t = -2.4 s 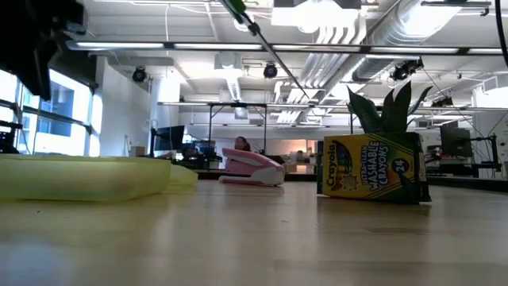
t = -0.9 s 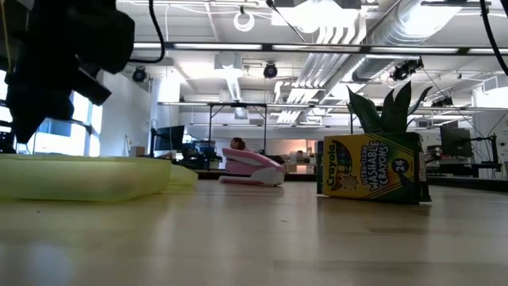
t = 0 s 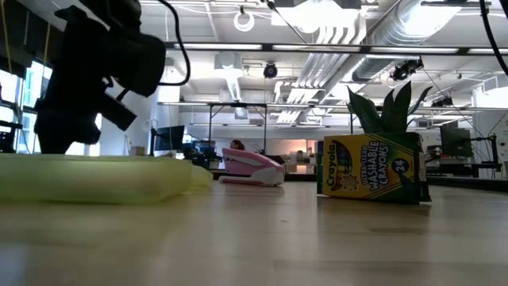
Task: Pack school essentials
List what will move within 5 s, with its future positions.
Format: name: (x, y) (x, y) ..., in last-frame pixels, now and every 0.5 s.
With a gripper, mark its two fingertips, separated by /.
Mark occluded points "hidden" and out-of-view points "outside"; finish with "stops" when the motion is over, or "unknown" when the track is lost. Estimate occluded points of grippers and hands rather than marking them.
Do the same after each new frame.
translucent yellow-green pencil case: (94, 179) (107, 180) (110, 180) (110, 180) (112, 180) (122, 178) (131, 181) stops
green-handled scissors: (269, 3) (270, 7) (274, 8) (275, 9) (275, 9) (275, 9) (274, 11) (274, 8) (279, 9) (287, 9) (295, 29)
robot's left gripper: (51, 167)/(51, 167) (92, 158)/(92, 158) (97, 124)/(97, 124) (47, 137)/(47, 137) (59, 163)/(59, 163) (101, 169)/(101, 169) (105, 170)/(105, 170) (118, 142)/(118, 142) (121, 103)/(121, 103) (127, 116)/(127, 116) (149, 101)/(149, 101)
robot's right gripper: outside outside outside outside outside outside outside outside outside outside (253, 11)/(253, 15)

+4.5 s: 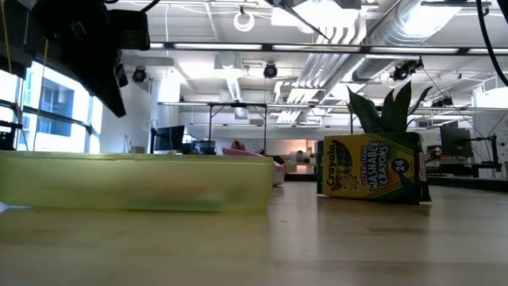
green-handled scissors: (287, 9) (295, 29) (311, 33) (250, 31) (189, 29) (186, 77) (182, 125) hidden hidden hidden hidden
robot's left gripper: (127, 116)/(127, 116) (149, 101)/(149, 101) (155, 96)/(155, 96) (150, 102)/(150, 102) (128, 128)/(128, 128) (124, 105)/(124, 105) (124, 98)/(124, 98) stops
robot's right gripper: outside (253, 11)/(253, 15) (264, 15)/(263, 20) (229, 16)/(227, 23) outside (138, 68)/(144, 74) (143, 108)/(149, 112) (135, 114)/(152, 124) (187, 110)/(196, 114) (228, 123)/(231, 122) (280, 121)/(278, 117)

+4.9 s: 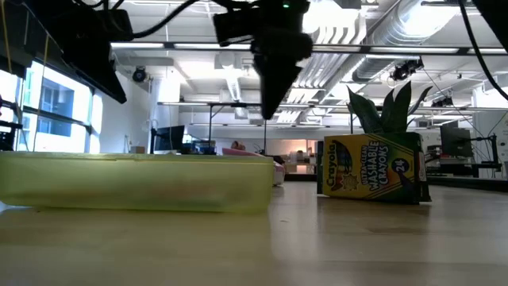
Crayola crayon box: (373, 168) (373, 168) (373, 168) (373, 168) (373, 168) (373, 168) (373, 168) (374, 168) (374, 167) (372, 165) (354, 143)
robot's left gripper: (124, 100)/(124, 96) (128, 98)/(128, 94) (148, 82)/(149, 76) (148, 81)/(150, 76) (154, 75)/(156, 69) stops
robot's right gripper: (266, 119)/(265, 116) (316, 98)/(318, 100) (351, 94)/(355, 101) (343, 100)/(349, 111) (342, 55)/(341, 74) (353, 112)/(353, 122) (361, 134)/(363, 140) (367, 158)/(372, 161) (373, 160)/(375, 162) (372, 158)/(374, 160) (363, 140)/(365, 145)

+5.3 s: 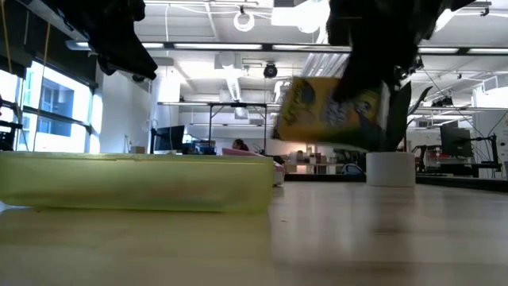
Crayola crayon box: (333, 112) (256, 37) (207, 60) (185, 98) (183, 115) (185, 129) (195, 149) (196, 167) (197, 174) stops
robot's left gripper: (154, 75)/(156, 69) (154, 75)/(156, 69) (154, 75)/(156, 69) (154, 76)/(155, 69) (154, 76)/(155, 69) (154, 75)/(155, 69) (154, 76)/(155, 69) (151, 78)/(152, 73) (137, 81)/(134, 72) (98, 107)/(88, 96) (53, 63)/(27, 31)
robot's right gripper: (335, 102)/(337, 111) (264, 22)/(264, 38) (216, 39)/(216, 56) (200, 84)/(199, 101) (202, 103)/(201, 119) (204, 109)/(202, 125) (206, 106)/(203, 134) (205, 108)/(206, 132) (252, 97)/(251, 111) (290, 134)/(289, 140) (309, 145)/(308, 147)

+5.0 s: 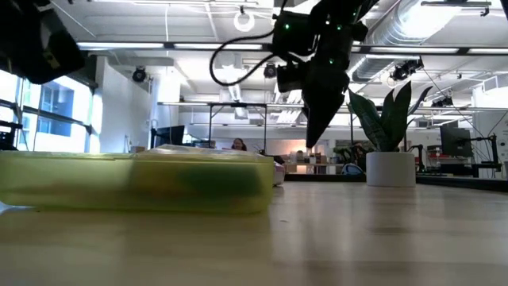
translucent yellow-green pencil case: (133, 182) (133, 182) (133, 182) (133, 182) (133, 182) (133, 182) (133, 182) (153, 183) (186, 184) (206, 185) (206, 185)
Crayola crayon box: (197, 174) (197, 174) (197, 174) (197, 174) (197, 174) (197, 174) (197, 174) (217, 174) (249, 175) (269, 176) (269, 176)
robot's left gripper: (53, 63)/(27, 31) (60, 10)/outside (75, 56)/(48, 35) (24, 95)/outside (45, 142)/(25, 140) (82, 134)/(76, 139) (102, 153)/(98, 157) (109, 173)/(106, 177) (140, 171)/(141, 171) (124, 155)/(123, 156) (71, 142)/(69, 141)
robot's right gripper: (309, 145)/(308, 147) (325, 134)/(323, 138) (303, 130)/(308, 137) (271, 131)/(280, 141) (263, 146)/(271, 155) (285, 143)/(292, 148) (306, 158)/(314, 161) (307, 158)/(315, 161) (309, 152)/(316, 155) (309, 153)/(317, 156) (289, 134)/(298, 141)

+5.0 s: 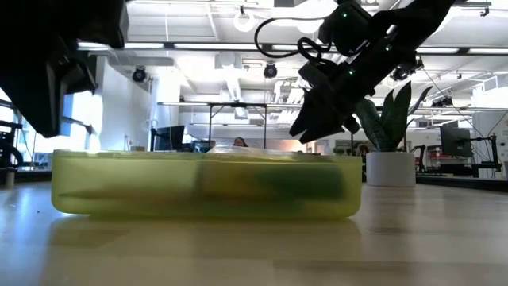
translucent yellow-green pencil case: (206, 185) (206, 185) (206, 185) (206, 185) (208, 185) (206, 186) (202, 188) (206, 189) (221, 190) (237, 190) (240, 190)
Crayola crayon box: (269, 176) (269, 176) (269, 176) (269, 176) (271, 176) (278, 176) (286, 177) (294, 178) (300, 178) (307, 179) (308, 179)
robot's left gripper: (71, 142)/(69, 141) (68, 125)/(68, 125) (44, 190)/(44, 190) (72, 197)/(72, 197) (82, 197)/(82, 197) (77, 220)/(77, 220) (89, 218)/(89, 218) (94, 216)/(94, 216) (110, 207)/(110, 207) (136, 202)/(136, 202) (138, 202)/(138, 202)
robot's right gripper: (289, 134)/(298, 141) (286, 130)/(295, 141) (284, 149)/(294, 159) (277, 161)/(286, 171) (275, 170)/(284, 182) (272, 154)/(279, 168) (273, 135)/(278, 150) (275, 138)/(280, 152) (285, 156)/(290, 165) (295, 169)/(299, 173) (309, 180)/(313, 184)

